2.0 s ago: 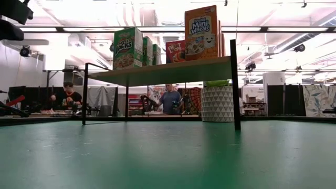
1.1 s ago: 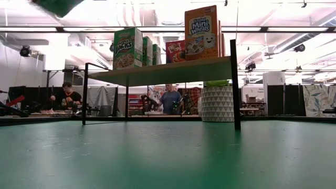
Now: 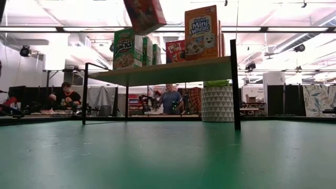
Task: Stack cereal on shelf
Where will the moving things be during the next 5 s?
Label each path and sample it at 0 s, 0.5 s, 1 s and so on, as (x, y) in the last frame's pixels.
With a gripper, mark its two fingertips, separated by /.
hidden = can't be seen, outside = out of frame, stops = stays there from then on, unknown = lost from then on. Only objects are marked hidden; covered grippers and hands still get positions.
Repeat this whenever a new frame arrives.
red Froot Loops box: (144, 12) (151, 24) (162, 34) (162, 40) (162, 42) (164, 43) (165, 44) (166, 45) stops
left gripper: outside (145, 13)/(150, 10) (155, 20)/(160, 17) (158, 29)/(163, 25) (160, 30)/(165, 26) (162, 29)/(167, 25) (161, 23)/(167, 23) outside outside outside outside

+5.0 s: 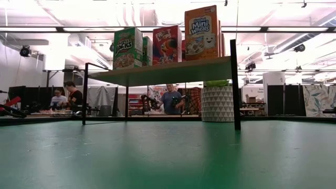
right gripper: outside (161, 8)/(164, 11) (163, 20)/(173, 20) (166, 31)/(179, 27) (167, 34)/(180, 30) (168, 35)/(180, 31) (170, 39)/(182, 34) (170, 38)/(182, 33) (169, 37)/(182, 33) stops

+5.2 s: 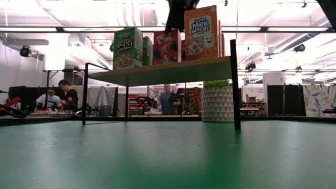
right gripper: (166, 34)/(180, 32) (160, 23)/(164, 27) (158, 31)/(161, 32) (159, 30)/(162, 31) (159, 29)/(162, 31) (161, 24)/(164, 27) (167, 11)/(170, 13) outside (202, 5)/(205, 7) stops

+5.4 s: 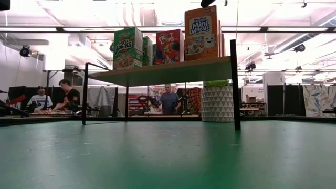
red Froot Loops box: hidden hidden hidden hidden (14, 17) (84, 12) (138, 11) (153, 21) (156, 32) (156, 38) (158, 38)
left gripper: outside outside outside outside outside outside outside (144, 14)/(149, 10) (146, 19)/(151, 15) (147, 25)/(152, 20) (147, 26)/(152, 20)

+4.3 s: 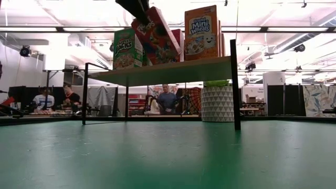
red Froot Loops box: (156, 38) (157, 38) (160, 40) (162, 42) stops
right gripper: outside outside outside outside outside outside outside outside (151, 9)/(155, 11) (150, 17)/(153, 20) (150, 19)/(153, 21)

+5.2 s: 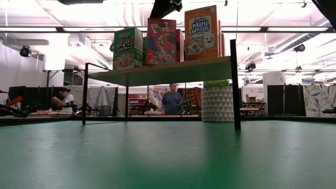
right gripper: (150, 19)/(153, 22) (142, 7)/(145, 11) (142, 20)/(145, 24) (147, 8)/(150, 11) (155, 11)/(158, 13) (163, 13)/(165, 15) (169, 15)/(171, 17) (172, 17)/(174, 19) (169, 17)/(171, 19) (158, 5)/(161, 8) (158, 10)/(161, 13)

